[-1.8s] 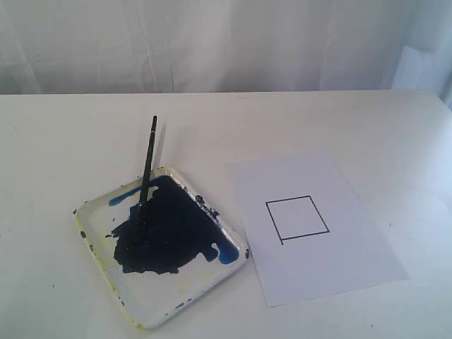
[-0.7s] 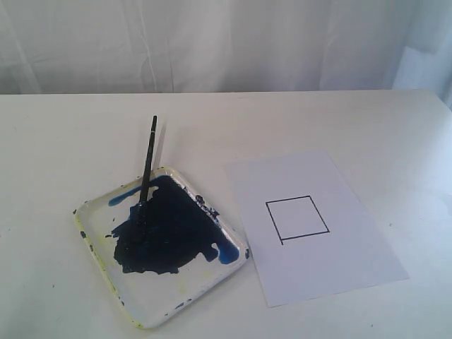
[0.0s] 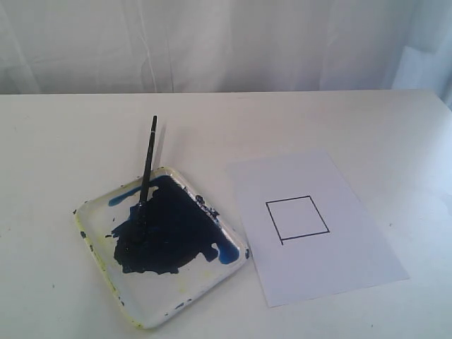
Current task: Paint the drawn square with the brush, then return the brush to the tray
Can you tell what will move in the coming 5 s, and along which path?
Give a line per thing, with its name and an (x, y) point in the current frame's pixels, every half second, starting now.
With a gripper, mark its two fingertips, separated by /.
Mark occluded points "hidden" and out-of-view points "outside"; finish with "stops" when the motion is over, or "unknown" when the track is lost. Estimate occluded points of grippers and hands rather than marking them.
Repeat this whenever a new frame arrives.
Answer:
robot's left gripper: outside outside outside outside (87, 103)/(98, 123) (112, 101)/(128, 110) (144, 118)/(160, 123) (134, 123)/(163, 130) (136, 129)/(164, 136) (141, 137)/(169, 140) (140, 138)/(167, 141)
robot's right gripper: outside outside outside (430, 117)/outside (420, 133)/outside (421, 130)/outside (421, 129)/outside (415, 140)/(451, 138) stops

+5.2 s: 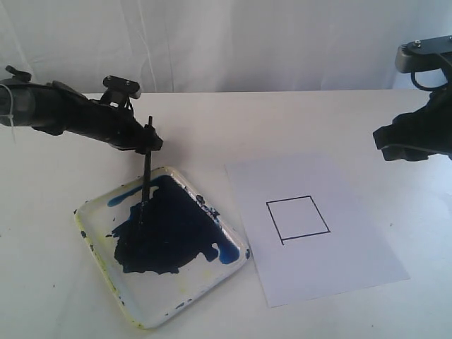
black paintbrush: (146, 177) (149, 177) (149, 177) (148, 177) (148, 177) (148, 177) (148, 177) (148, 177) (149, 176) (153, 172) (156, 162)
robot's left gripper: (137, 138)/(163, 145) (133, 129)/(159, 139) (131, 114)/(155, 129) (124, 113)/(123, 145) (157, 123)/(139, 158) (154, 127)/(133, 160) (153, 138)/(131, 170) (154, 141)/(134, 171) (150, 150)/(138, 167) (148, 153)/(140, 164) (147, 154)/(141, 163)

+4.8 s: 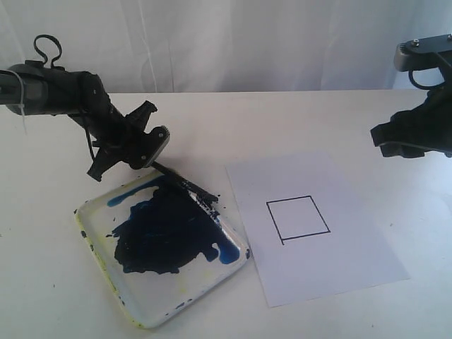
black paintbrush: (158, 167) (152, 154) (146, 142) (140, 129) (157, 128) (170, 131) (174, 133) (181, 141) (191, 153) (205, 161) (207, 162)
robot's left gripper: (147, 154)/(141, 163) (144, 148)/(138, 157) (131, 129)/(124, 137) (120, 115)/(114, 125) (141, 109)/(135, 120) (146, 113)/(141, 125) (154, 117)/(149, 129) (159, 129)/(154, 141) (169, 136)/(164, 148) (184, 143)/(179, 155) (190, 145)/(186, 157)
robot's right gripper: (414, 136)/(450, 134) (414, 136)/(450, 134) (414, 134)/(450, 133) (389, 169)/(432, 168) (366, 166)/(403, 162) (346, 140)/(379, 138) (306, 133)/(337, 126) (307, 151)/(337, 142) (311, 155)/(340, 144) stops

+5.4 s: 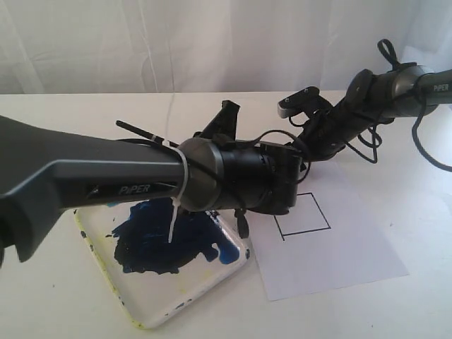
black paintbrush: (208, 163) (227, 166) (233, 168) (232, 171) (230, 174) (229, 177) (226, 177) (226, 175) (225, 174) (218, 176) (213, 177)
robot's left gripper: (194, 145)/(191, 157) (215, 150)/(211, 162) (221, 150)/(218, 162) (221, 155)/(218, 166) (218, 158)/(215, 169) (217, 163)/(214, 175) (213, 163)/(210, 174) (214, 162)/(210, 174) (214, 161)/(211, 172) (204, 163)/(201, 175) (201, 164)/(198, 176)

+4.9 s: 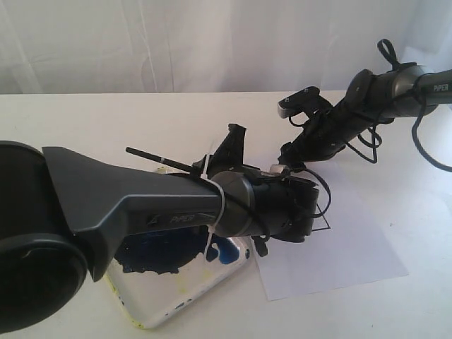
black paintbrush: (215, 177) (204, 178) (196, 177) (194, 174) (201, 173) (214, 171) (225, 172) (230, 176) (235, 179) (236, 184) (238, 191)
robot's left gripper: (202, 164)/(200, 176) (190, 166)/(187, 178) (181, 167)/(178, 179) (179, 160)/(177, 172) (195, 154)/(192, 166) (201, 159)/(198, 171) (216, 161)/(213, 173) (217, 161)/(213, 172) (223, 166)/(220, 177) (223, 168)/(219, 180) (229, 179)/(225, 191)

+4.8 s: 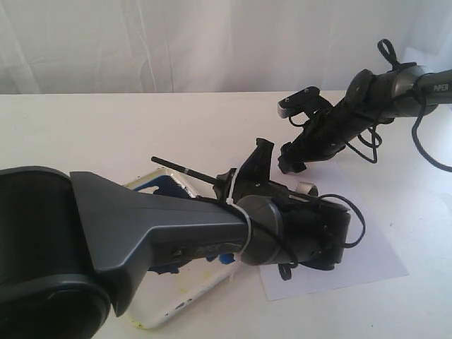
black paintbrush: (237, 190) (239, 192) (231, 189) (231, 180) (234, 171) (236, 167) (231, 168) (226, 174) (222, 182) (210, 188) (206, 186)
robot's left gripper: (226, 177)/(223, 189) (229, 179)/(225, 191) (223, 178)/(219, 190) (216, 172)/(213, 184) (227, 157)/(222, 168) (233, 154)/(227, 164) (225, 151)/(219, 162) (223, 160)/(217, 170) (214, 166)/(209, 177) (198, 173)/(193, 184) (193, 167)/(188, 178)

